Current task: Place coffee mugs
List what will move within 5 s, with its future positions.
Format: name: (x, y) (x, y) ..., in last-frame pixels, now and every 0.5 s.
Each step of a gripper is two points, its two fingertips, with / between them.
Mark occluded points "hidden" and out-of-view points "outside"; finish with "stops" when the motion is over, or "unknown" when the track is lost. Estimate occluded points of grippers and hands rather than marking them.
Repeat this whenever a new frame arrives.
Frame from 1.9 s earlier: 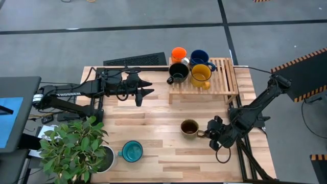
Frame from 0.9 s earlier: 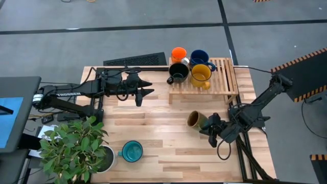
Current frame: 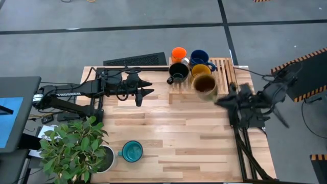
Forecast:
olive green mug: (205, 87) (225, 65) (233, 66) (236, 66) (237, 64) (236, 61) (229, 57) (226, 55) (225, 54) stops
robot's left gripper: (153, 84)/(154, 89) (153, 84)/(154, 89) (153, 81)/(155, 86) (153, 79)/(154, 84) (152, 79)/(154, 83) (152, 76)/(153, 81) (150, 74)/(152, 79) (150, 74)/(152, 78) (150, 73)/(152, 77) (150, 71)/(152, 75) (150, 70)/(152, 75)
robot's right gripper: (216, 104)/(216, 102) (226, 78)/(227, 77) (230, 76)/(231, 75) (234, 73)/(235, 72) (232, 73)/(233, 73) (231, 70)/(232, 70) (221, 65)/(222, 65) (219, 61)/(220, 61) stops

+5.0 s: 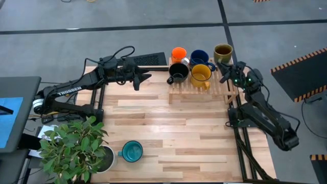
robot's left gripper: (150, 70)/(152, 75) (150, 70)/(152, 74) (150, 71)/(152, 74) (150, 71)/(152, 75) (150, 71)/(152, 75) (150, 71)/(152, 75) (150, 72)/(152, 76) (150, 72)/(152, 76) (150, 72)/(152, 76) (151, 71)/(153, 75) (152, 80)/(153, 85)
robot's right gripper: (218, 62)/(219, 61) (215, 63)/(216, 62) (214, 64)/(216, 63) (215, 64)/(217, 63) (214, 65)/(217, 63) (214, 67)/(218, 64) (214, 66)/(218, 63) (216, 69)/(220, 66) (220, 77)/(223, 74) (217, 80)/(216, 75) (190, 122)/(187, 114)

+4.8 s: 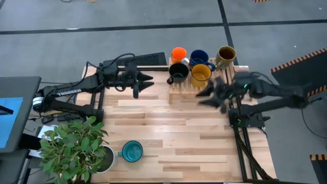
robot's left gripper: (153, 77)/(154, 82) (149, 78)/(149, 84) (148, 78)/(148, 84) (148, 79)/(148, 84) (148, 79)/(148, 84) (148, 79)/(148, 84) (148, 88)/(148, 93) (142, 123)/(141, 129) (130, 144)/(130, 144) (134, 155)/(134, 155) (140, 155)/(140, 155)
robot's right gripper: (200, 102)/(197, 95) (172, 136)/(171, 132) (147, 147)/(147, 147) (136, 151)/(136, 151) (144, 147)/(144, 147) (152, 140)/(152, 140) (170, 142)/(170, 142) (189, 138)/(189, 138) (189, 135)/(189, 135) stops

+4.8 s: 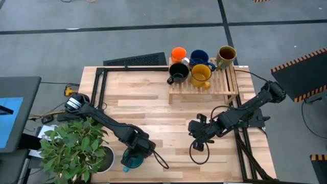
teal mug: (133, 157) (145, 148) (157, 139) (161, 135) (166, 132) (168, 130) (169, 130) (171, 138) stops
robot's left gripper: (137, 156)/(137, 156) (144, 149)/(144, 149) (163, 134)/(163, 134) (173, 124)/(173, 124) (163, 115)/(163, 115) (162, 115)/(162, 115) (164, 123)/(164, 123) (163, 133)/(163, 133) (158, 122)/(158, 122) (157, 111)/(157, 111) (155, 117)/(155, 117)
robot's right gripper: (190, 135)/(190, 135) (189, 135)/(189, 135) (191, 134)/(191, 134) (195, 129)/(195, 129) (186, 139)/(186, 138) (175, 145)/(175, 145) (179, 132)/(179, 132) (175, 123)/(175, 123) (194, 137)/(194, 136) (175, 169)/(175, 169) (163, 171)/(167, 169)

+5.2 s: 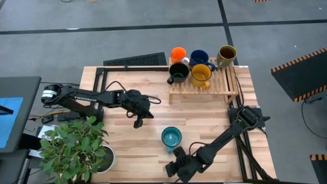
teal mug: (171, 138) (171, 137) (168, 133) (167, 132) (170, 133) (175, 134) (183, 135) stops
robot's left gripper: (154, 118)/(154, 118) (153, 121)/(153, 121) (153, 125)/(153, 125) (148, 132)/(148, 132) (156, 143)/(156, 143) (165, 145)/(165, 145) (180, 150)/(180, 150) (179, 141)/(179, 141) (170, 113)/(170, 113) (163, 113)/(163, 113) (157, 104)/(157, 104)
robot's right gripper: (166, 168)/(170, 166) (167, 152)/(171, 150) (161, 146)/(165, 145) (159, 144)/(162, 143) (157, 145)/(162, 144) (160, 151)/(166, 150) (178, 148)/(184, 146) (195, 145)/(202, 144) (191, 134)/(198, 134) (192, 135)/(199, 135) (189, 137)/(192, 137)

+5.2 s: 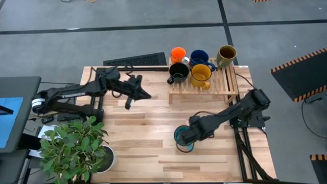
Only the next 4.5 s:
teal mug: (184, 136) (205, 112) (219, 93) (223, 83) (226, 73) (226, 75) (226, 79) stops
robot's left gripper: (152, 97)/(152, 97) (148, 90)/(148, 90) (149, 85)/(149, 85) stops
robot's right gripper: (192, 135)/(193, 135) (215, 112)/(216, 112) (228, 87)/(228, 87) (238, 71)/(239, 72) (236, 67)/(237, 67) (233, 73)/(234, 73) (233, 78)/(234, 78) stops

